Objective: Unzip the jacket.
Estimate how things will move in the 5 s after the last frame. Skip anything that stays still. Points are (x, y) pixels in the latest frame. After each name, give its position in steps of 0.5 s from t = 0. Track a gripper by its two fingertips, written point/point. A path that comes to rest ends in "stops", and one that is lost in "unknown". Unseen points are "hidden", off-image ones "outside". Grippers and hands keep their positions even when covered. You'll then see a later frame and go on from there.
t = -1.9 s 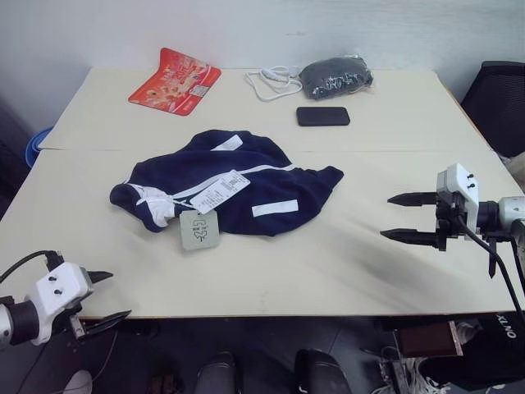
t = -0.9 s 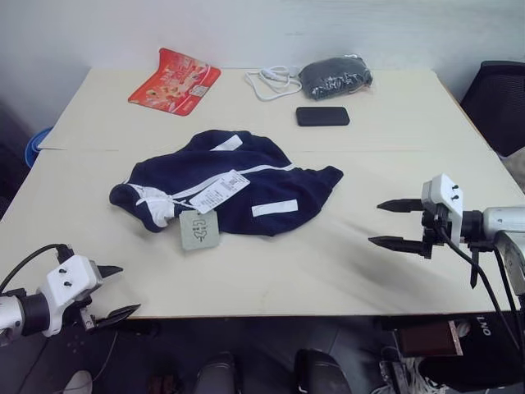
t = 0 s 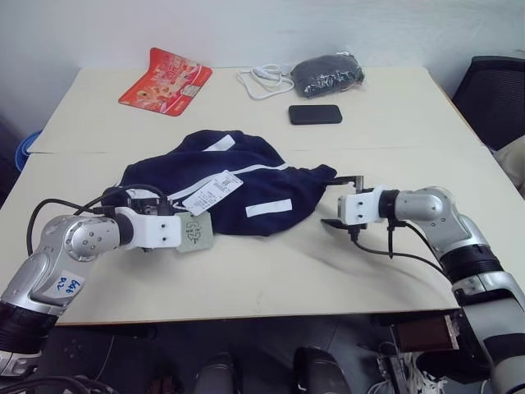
navy jacket with white zipper: (222, 185) (219, 186) (240, 212) (260, 239) (265, 244) (264, 248) stops
left gripper: (174, 209)/(179, 239) (174, 222)/(174, 231) (181, 239)/(181, 246) (189, 256)/(187, 261) (191, 257)/(189, 263) (173, 261)/(174, 295) (164, 264)/(161, 309) (168, 245)/(164, 288) (172, 240)/(168, 282) (179, 238)/(174, 279) (181, 237)/(176, 278)
right gripper: (319, 183)/(320, 220) (299, 185)/(300, 210) (327, 232)/(328, 249) (355, 279)/(355, 287) (359, 288)/(359, 295) (363, 269)/(367, 307) (343, 256)/(346, 298) (306, 245)/(307, 281) (284, 249)/(282, 273) (261, 258)/(257, 269) (240, 263)/(236, 272)

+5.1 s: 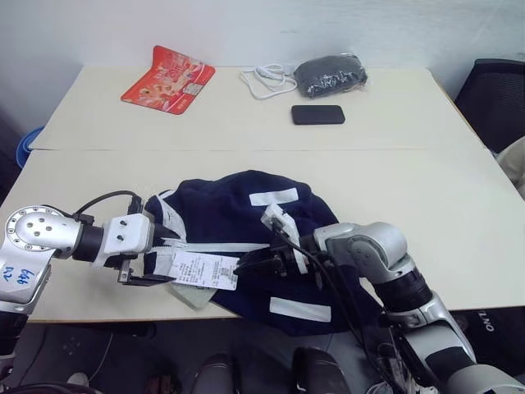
left gripper: (181, 237)/(176, 278) (181, 241)/(176, 282) (177, 243)/(171, 285) (171, 244)/(165, 286) (171, 236)/(167, 278) (171, 233)/(167, 274) (181, 232)/(176, 270) (187, 232)/(180, 269) stops
right gripper: (236, 263)/(233, 273) (249, 244)/(253, 266) (238, 259)/(243, 282) (231, 275)/(236, 296) (221, 259)/(227, 278) (226, 262)/(228, 265) (243, 251)/(245, 254) (256, 247)/(259, 250) (274, 241)/(276, 245) (230, 222)/(231, 247) (185, 242)/(186, 257)

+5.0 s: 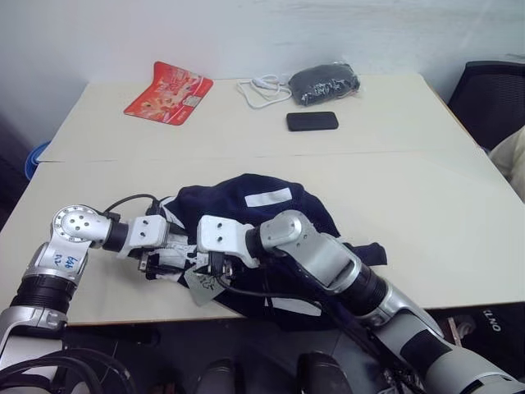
navy jacket with white zipper: (259, 249) (260, 249) (262, 249) (264, 249) (267, 248) stops
left gripper: (188, 233)/(184, 269) (190, 232)/(185, 268) (193, 231)/(188, 267) (197, 228)/(193, 263) (200, 224)/(196, 259) stops
right gripper: (185, 242)/(186, 257) (179, 244)/(180, 256) (178, 243)/(179, 253) (181, 240)/(182, 248) (188, 238)/(188, 244) (188, 235)/(187, 245) (186, 239)/(186, 245) (188, 240)/(188, 244) (191, 240)/(191, 243) (220, 240)/(220, 244) (264, 238)/(264, 241)

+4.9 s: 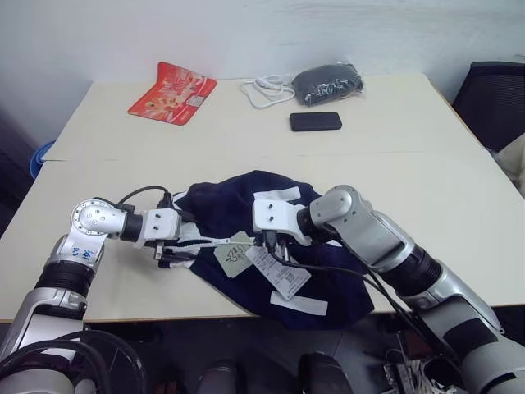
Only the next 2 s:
left gripper: (200, 222)/(198, 257) (203, 218)/(201, 254) (203, 218)/(201, 254) (196, 219)/(198, 254) (181, 220)/(185, 253)
right gripper: (251, 240)/(251, 243) (314, 231)/(314, 234) (395, 216)/(396, 219) (390, 199)/(386, 216) (398, 190)/(394, 218)

